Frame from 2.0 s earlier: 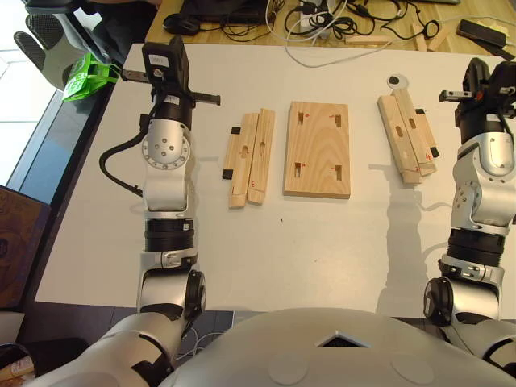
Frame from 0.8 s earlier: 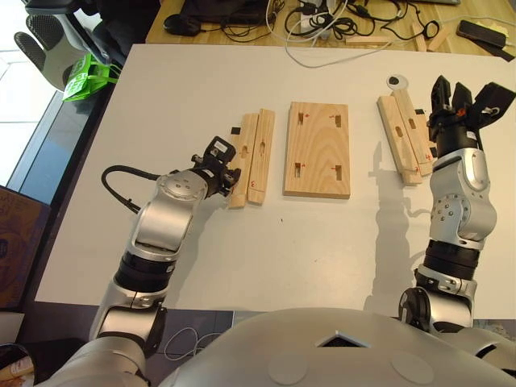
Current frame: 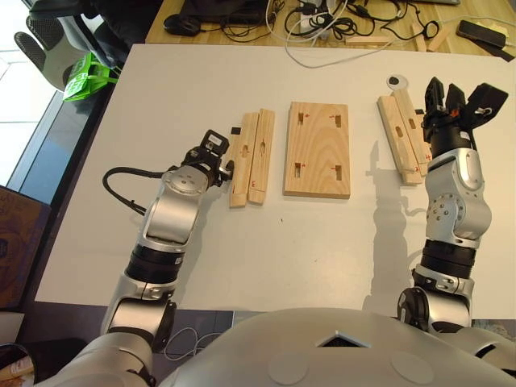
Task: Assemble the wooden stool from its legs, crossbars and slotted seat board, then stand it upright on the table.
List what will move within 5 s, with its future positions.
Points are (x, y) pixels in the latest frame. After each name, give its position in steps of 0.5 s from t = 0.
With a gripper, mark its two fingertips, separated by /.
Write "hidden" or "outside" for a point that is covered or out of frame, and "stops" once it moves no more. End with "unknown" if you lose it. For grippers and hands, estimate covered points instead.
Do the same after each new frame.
wooden crossbar with black ends: (231, 153) (232, 154) (233, 154) (233, 154) (239, 150) (260, 79) (280, 36) (293, 41) (307, 45) (413, 24) (446, 82)
wooden leg marked 1: (244, 160) (253, 161) (261, 161) (261, 161) (263, 159) stops
wooden leg marked 3: (262, 156) (270, 156) (276, 155) (277, 155) (279, 154) stops
left gripper: (216, 161)/(232, 163) (216, 164)/(242, 169) (218, 166)/(249, 172) (225, 161)/(243, 163) (232, 155)/(244, 157) (250, 82)/(267, 89) (267, 37)/(288, 49) (279, 42)/(300, 57) (292, 47)/(313, 65) (234, 37)/(269, 71) (189, 51)/(243, 57)
right gripper: (435, 77)/(451, 84) (435, 78)/(452, 86) (438, 72)/(454, 79) (447, 36)/(460, 40) (454, 8)/(464, 13) (395, 0)/(416, 2) (347, 3)/(372, 1) (333, 8)/(353, 3) (320, 13)/(334, 5) (438, 3)/(450, 1) (458, 66)/(469, 64)

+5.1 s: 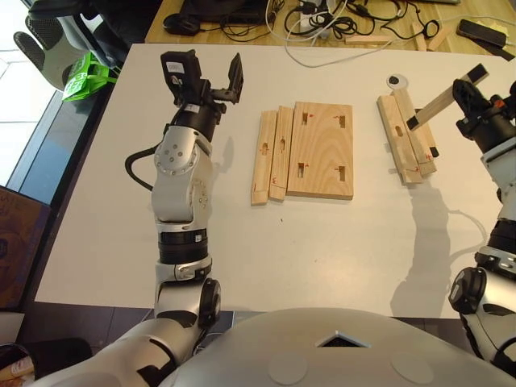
wooden crossbar with black ends: (447, 98) (407, 98) (409, 105) (407, 103) (401, 102) (391, 102) (384, 98) (374, 93) stops
wooden leg marked 2: (399, 139) (399, 139) (399, 139) (397, 139) (391, 138) (381, 138) (375, 135) (364, 129) stops
left gripper: (182, 55)/(239, 53) (185, 72)/(242, 71) (187, 77)/(243, 77) (188, 77)/(244, 77) (190, 79)/(244, 79) (190, 80)/(244, 80) (192, 80)/(246, 80) (195, 80)/(249, 80) (197, 79)/(251, 79) (198, 81)/(252, 81) (201, 79)/(254, 79)
right gripper: (456, 83)/(466, 81) (406, 87)/(418, 87) (406, 94)/(418, 94) (405, 92)/(417, 92) (400, 90)/(412, 90) (390, 89)/(402, 90) (381, 85)/(394, 86) (371, 79)/(383, 79) (372, 81)/(384, 81) (361, 75)/(389, 77) outside

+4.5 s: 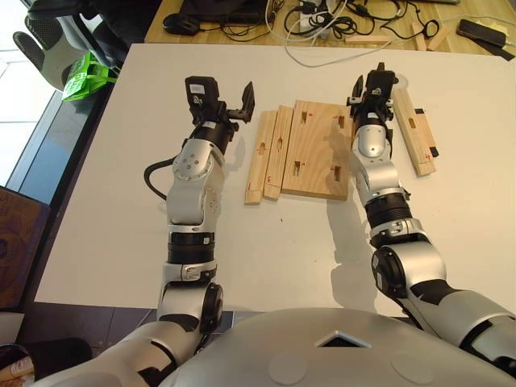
wooden crossbar with black ends: (372, 95) (374, 95) (377, 94) (377, 95) (377, 96) (377, 97) (395, 113) (406, 123) hidden hidden hidden
wooden leg marked 2: (361, 128) (362, 128) (362, 128) (362, 128) (361, 129) (360, 129) (369, 128) (375, 128) (374, 128) stops
right gripper: (361, 75)/(389, 77) outside outside outside outside (396, 2)/(422, 0) (394, 50)/(418, 55) (383, 77)/(406, 86) (369, 81)/(391, 88) (368, 97)/(387, 105) (370, 104)/(382, 108)

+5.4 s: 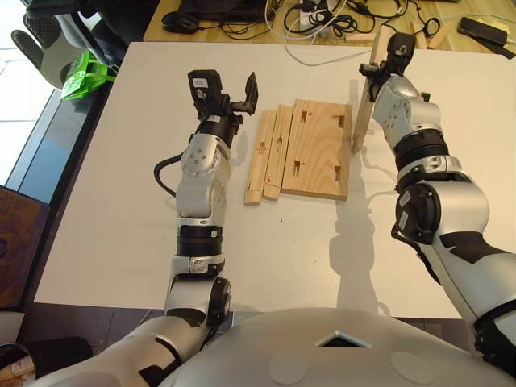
wooden crossbar with black ends: hidden (405, 7) hidden (311, 5) (308, 5) (304, 6) (297, 7) (276, 18) (316, 82) (318, 95) (319, 108)
wooden leg marked 2: (369, 89) (363, 20) (343, 28) (307, 33) (295, 33) (289, 31) (273, 27) (256, 30) (265, 73) (270, 84) (275, 95)
left gripper: (200, 73)/(254, 72) (221, 0)/(270, 0) (238, 0)/(285, 0) (231, 0)/(266, 0) (235, 1)/(257, 0) (242, 3)/(251, 0) (232, 0)/(240, 0) (217, 6)/(230, 5) (245, 32)/(257, 29) (251, 44)/(266, 42) (257, 56)/(275, 55)
right gripper: (368, 76)/(381, 78) (360, 14)/(374, 10) (313, 16)/(325, 2) (283, 32)/(291, 16) (273, 34)/(280, 18) (268, 32)/(275, 17) (280, 81)/(289, 50) (355, 150)/(362, 134) (384, 165)/(385, 162) (379, 162)/(381, 159) (375, 158)/(377, 156)

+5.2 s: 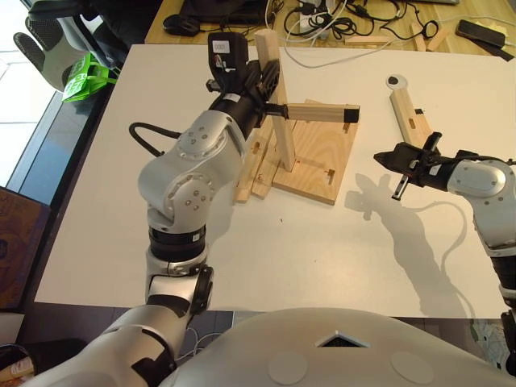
wooden crossbar with black ends: (319, 113) (309, 119) (302, 128) (302, 127) (302, 127) (302, 125) (302, 123) (302, 122) (305, 124) stops
wooden leg marked 1: (253, 156) (245, 153) (239, 152) stops
wooden leg marked 3: (272, 152) (263, 148) (254, 147) stops
slotted wooden seat board: (317, 151) (305, 155) (293, 160) (293, 159) (292, 158) (295, 153) (297, 148) (300, 145) (303, 144) (306, 143) (307, 140)
wooden leg marked 2: (277, 99) (268, 101) (260, 107) (261, 108) (261, 109) (260, 106) (259, 104) (259, 103) (262, 105) stops
left gripper: (259, 61)/(278, 60) (252, 62)/(272, 62) (246, 67)/(267, 68) (247, 67)/(268, 68) (248, 68)/(268, 69) (244, 72)/(265, 72) (241, 76)/(262, 75) (240, 80)/(261, 78) (242, 83)/(264, 83) (245, 87)/(267, 87) (229, 65)/(266, 72)
right gripper: (373, 157)/(375, 155) (373, 155)/(375, 152) (373, 152)/(375, 150) (345, 150)/(347, 148) (317, 148)/(319, 145) (319, 145)/(322, 142) (322, 142)/(324, 138) (325, 139)/(327, 135) (328, 136)/(330, 133) (331, 134)/(334, 131) (335, 130)/(337, 127)

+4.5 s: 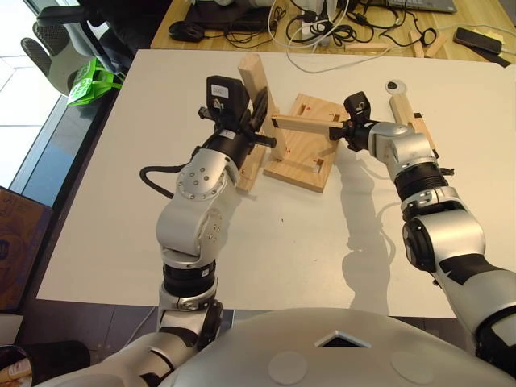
wooden crossbar with black ends: (307, 126) (306, 126) (304, 127) (304, 127) (324, 132) (336, 133) (346, 133) stops
slotted wooden seat board: (306, 143) (307, 140) (309, 137) (309, 136) (315, 138) (319, 138) stops
wooden leg marked 2: (265, 106) (262, 106) (259, 106) (259, 106) (279, 114) (292, 119) (302, 123) stops
left gripper: (245, 87)/(267, 87) (229, 65)/(266, 72) (212, 42)/(266, 57) (223, 63)/(271, 66) (263, 86)/(311, 88) (217, 111)/(270, 118) (150, 134)/(208, 149) (174, 153)/(228, 170) (179, 149)/(231, 167) (179, 147)/(232, 164) (180, 144)/(233, 162)
right gripper: (331, 134)/(334, 131) (335, 130)/(337, 127) (338, 126)/(340, 123) (481, 34)/(488, 32) (513, 56)/(514, 57) (510, 75)/(513, 75) (502, 94)/(509, 95) (486, 100)/(493, 101) stops

